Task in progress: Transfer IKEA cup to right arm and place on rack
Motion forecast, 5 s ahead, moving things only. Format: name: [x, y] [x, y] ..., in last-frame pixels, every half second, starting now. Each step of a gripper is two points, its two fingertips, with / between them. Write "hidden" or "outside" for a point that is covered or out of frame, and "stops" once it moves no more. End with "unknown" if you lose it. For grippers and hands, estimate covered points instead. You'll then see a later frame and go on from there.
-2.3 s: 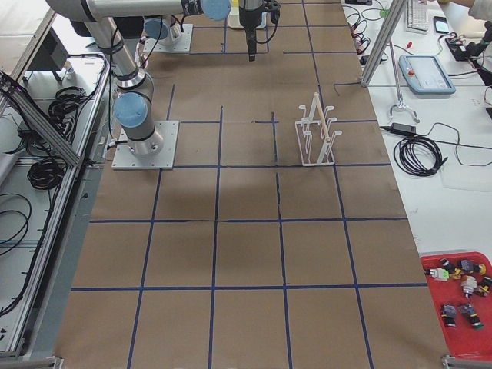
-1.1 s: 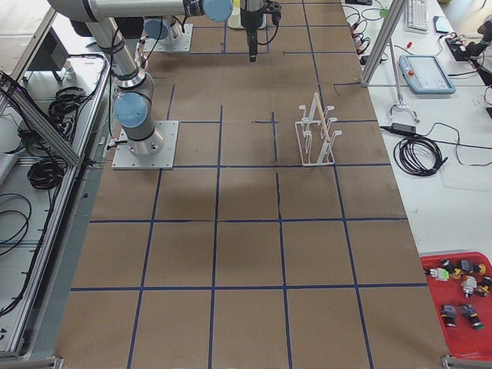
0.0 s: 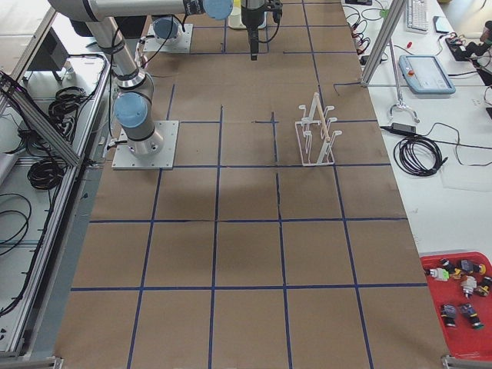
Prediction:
robot's left gripper: outside outside outside/[256, 3] [256, 10]/[257, 18] [258, 16]/[258, 24] [259, 17]/[259, 24] [258, 20]/[258, 22] [260, 15]/[260, 15] outside outside outside
robot's right gripper: [252, 46]/[254, 60] [252, 46]/[254, 61] [252, 46]/[254, 61] [252, 46]/[254, 61] [252, 46]/[254, 61] [252, 46]/[254, 61] [253, 46]/[254, 61] [253, 46]/[254, 60] [262, 42]/[263, 58] [273, 29]/[276, 47] [280, 17]/[280, 39]

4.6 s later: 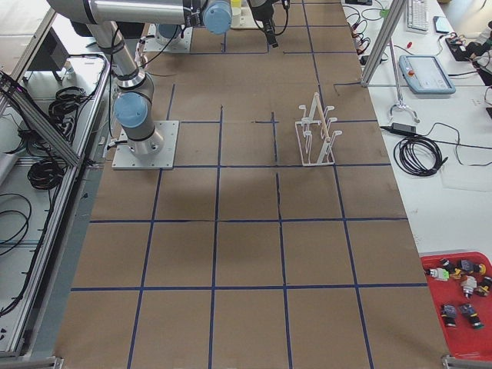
light blue cup: hidden hidden [299, 8] [298, 18] [295, 30] [293, 34] [291, 38] [289, 41] stops
robot's left gripper: outside outside [295, 8]/[295, 8] [294, 22]/[294, 22] [292, 33]/[291, 33] [289, 38]/[289, 38] [285, 42]/[285, 43] stops
robot's right gripper: [275, 27]/[278, 45] [281, 15]/[279, 37] [283, 11]/[277, 35] [280, 14]/[272, 37] [279, 22]/[270, 43] [282, 34]/[272, 54] [294, 41]/[282, 59] [300, 42]/[287, 59] [302, 42]/[289, 59] [298, 43]/[286, 60] [296, 43]/[283, 59]

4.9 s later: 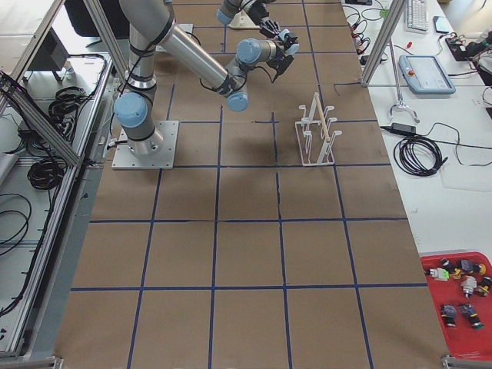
light blue cup: [289, 42] [289, 42] [289, 42] [289, 42] [289, 42] [289, 42] [289, 41] [290, 41] [291, 41] [298, 43] [308, 54]
robot's left gripper: [284, 44]/[283, 44] [284, 44]/[283, 44] [284, 44]/[284, 44] [284, 43]/[284, 44] [284, 43]/[284, 43] [284, 43]/[284, 43] [284, 43]/[284, 43] [286, 41]/[283, 42] [289, 29]/[282, 32] [282, 15]/[278, 18] [269, 3]/[269, 5]
robot's right gripper: [296, 43]/[284, 60] [296, 41]/[283, 58] [295, 38]/[282, 55] [297, 38]/[284, 55] [298, 39]/[285, 55] [297, 40]/[286, 54] [297, 40]/[288, 53] [297, 40]/[288, 52] [297, 40]/[288, 52] [303, 40]/[294, 52] [315, 48]/[309, 63]

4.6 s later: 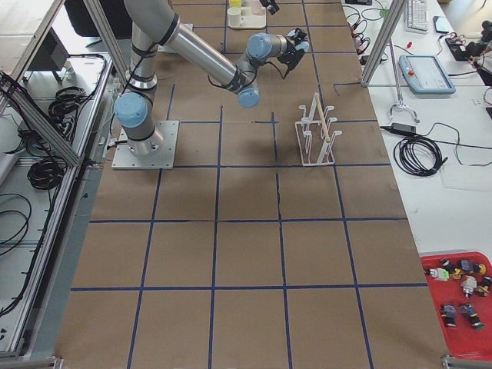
light blue cup: [299, 43] [310, 57] [320, 70] [330, 83] [333, 89] [336, 95] [335, 98] [335, 101] [334, 103] [332, 107] [329, 112]
robot's left gripper: [280, 13]/[276, 16] outside/[268, 3] outside outside outside outside/[253, 0] outside outside [239, 1]/[238, 9] [236, 11]/[236, 19] [233, 17]/[233, 24]
robot's right gripper: [305, 40]/[296, 53] [318, 50]/[312, 65] [330, 62]/[329, 78] [335, 74]/[335, 89] [340, 80]/[340, 94] [341, 86]/[342, 100] [342, 89]/[343, 102] [342, 92]/[342, 105] [340, 95]/[341, 108] [339, 93]/[339, 110] [341, 85]/[342, 103]

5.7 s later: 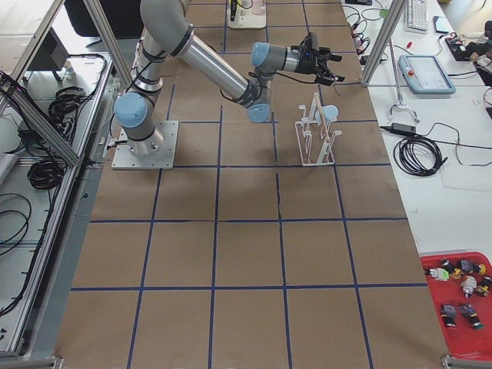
white cup: hidden hidden hidden hidden hidden hidden hidden hidden [298, 23] [297, 30] [297, 34]
robot's left gripper: [233, 21]/[233, 24] [236, 17]/[236, 18] [241, 3]/[241, 3] outside outside outside outside [302, 15]/[302, 16] [294, 25]/[293, 25] [290, 33]/[289, 33] [291, 37]/[291, 37]
robot's right gripper: [342, 61]/[345, 79] [335, 44]/[340, 62] [327, 25]/[332, 46] [322, 18]/[324, 43] [322, 18]/[318, 43] [323, 19]/[316, 43] [323, 24]/[313, 46] [317, 29]/[305, 47] [311, 41]/[297, 56] [308, 38]/[296, 54] [304, 31]/[292, 49]

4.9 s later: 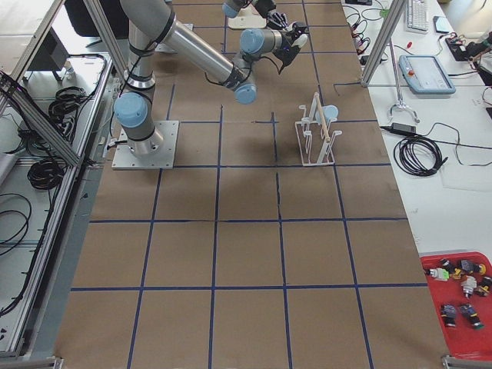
robot's left gripper: [291, 37]/[291, 37] [291, 35]/[291, 35] [291, 34]/[291, 35] [291, 34]/[291, 35] [291, 34]/[291, 34] [291, 34]/[291, 34] [291, 34]/[291, 34] [291, 34]/[291, 34] [291, 34]/[291, 34] [293, 31]/[289, 33] [290, 23]/[281, 28]

